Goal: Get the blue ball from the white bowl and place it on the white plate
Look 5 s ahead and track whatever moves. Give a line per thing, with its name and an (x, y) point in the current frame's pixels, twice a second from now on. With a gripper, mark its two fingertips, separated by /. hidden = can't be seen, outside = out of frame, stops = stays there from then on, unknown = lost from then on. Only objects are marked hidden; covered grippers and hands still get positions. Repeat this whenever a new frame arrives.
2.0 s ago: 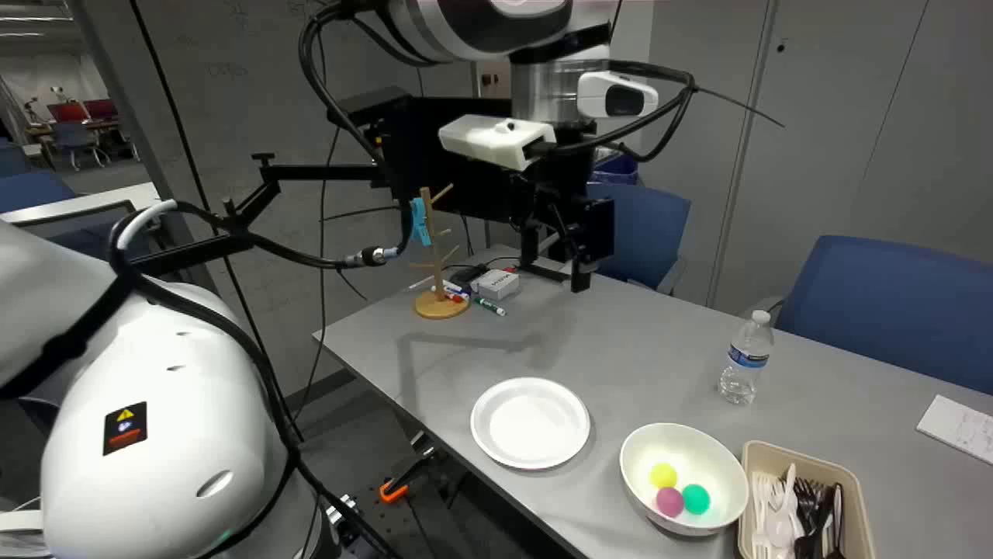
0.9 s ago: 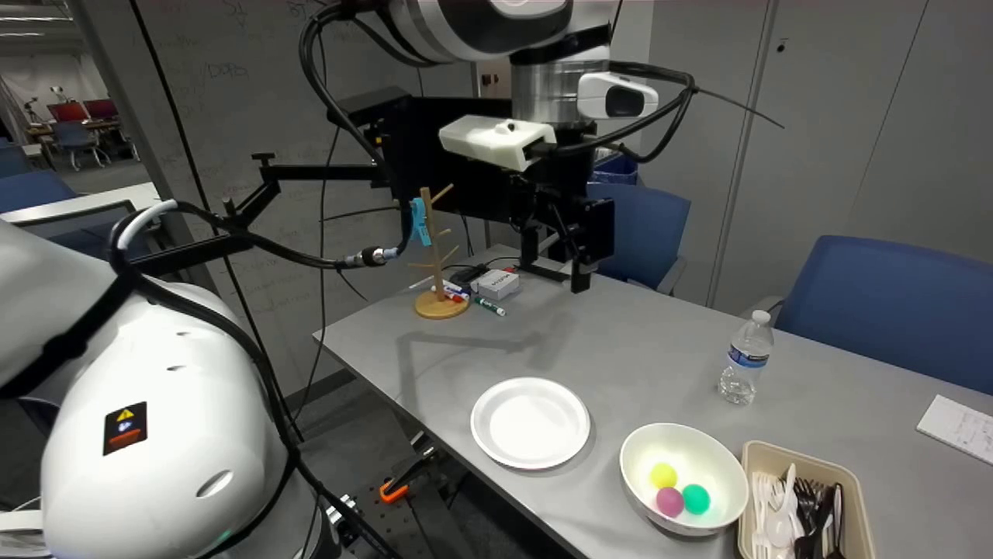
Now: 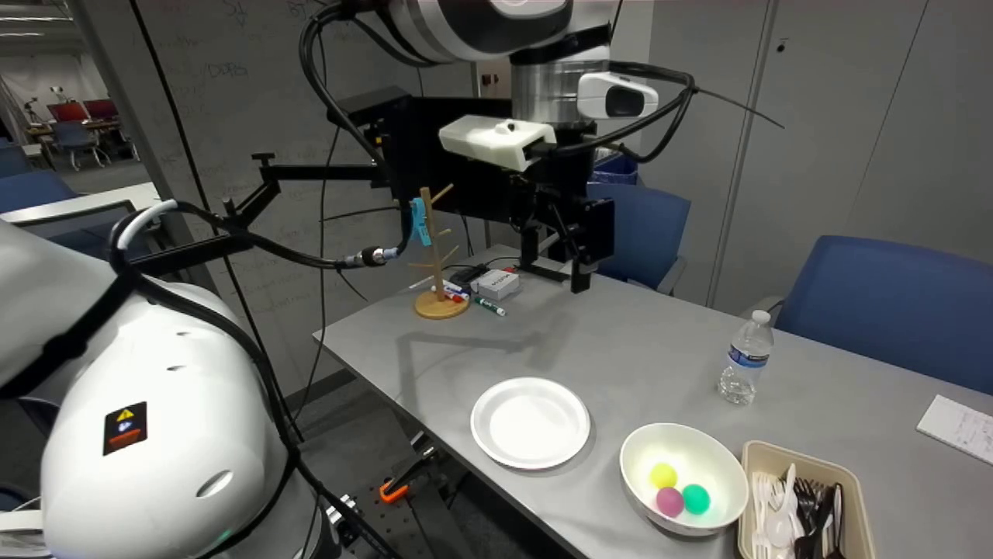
gripper: (582, 289)/(534, 263) (582, 289)/(534, 263) (582, 289)/(534, 263) (582, 290)/(535, 264) (616, 311)/(569, 281) (662, 356)/(614, 320) (670, 383)/(624, 345) (666, 394)/(622, 355) (671, 431)/(636, 386) (689, 464)/(665, 414) (695, 485)/(675, 432)

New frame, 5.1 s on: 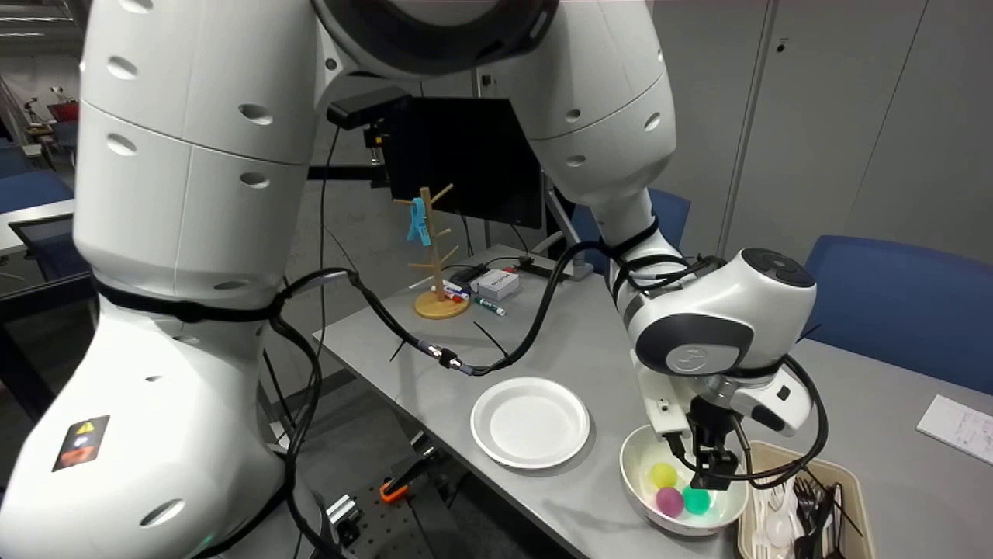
blue-green ball: (695, 498) (695, 498) (695, 498) (695, 497) (693, 494) (690, 489) (689, 484) (671, 441) (606, 403) (571, 394) (560, 401)
gripper: (697, 486)/(677, 433) (700, 500)/(684, 447) (704, 510)/(691, 457) (705, 513)/(695, 462) (701, 512)/(694, 472) (698, 507)/(694, 481) (698, 502)/(694, 478) (683, 459)/(677, 436) (616, 413)/(607, 393) (558, 398)/(547, 382) (550, 412)/(539, 397)

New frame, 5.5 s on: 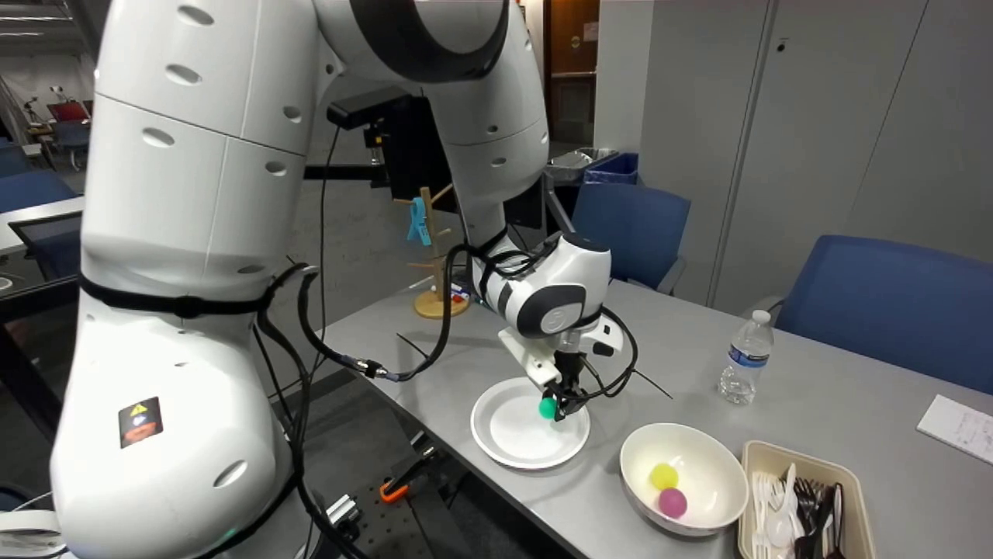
blue-green ball: (549, 408) (551, 412) (553, 416) (555, 419) (554, 422) (557, 427) (562, 431) stops
gripper: (558, 418)/(547, 403) (562, 417)/(550, 403) (562, 419)/(550, 405) (565, 428)/(552, 415) (563, 432)/(550, 418) (565, 433)/(549, 416) (573, 436)/(544, 407) (571, 432)/(542, 403) (570, 415)/(538, 388) (570, 393)/(535, 367) (583, 371)/(544, 345)

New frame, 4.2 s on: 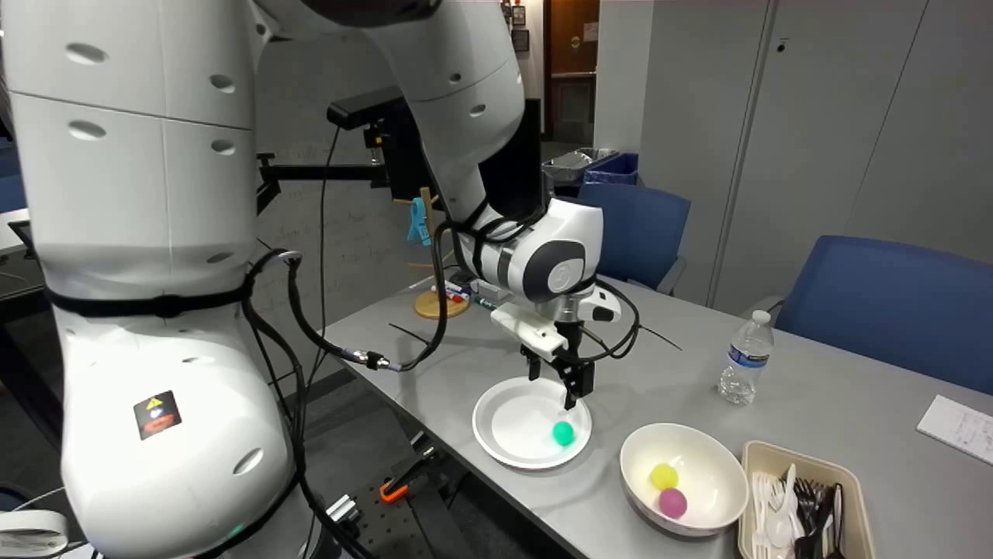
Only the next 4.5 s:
gripper: (568, 406)/(535, 380) (575, 384)/(539, 358) (586, 365)/(547, 339) (588, 357)/(547, 330) stops

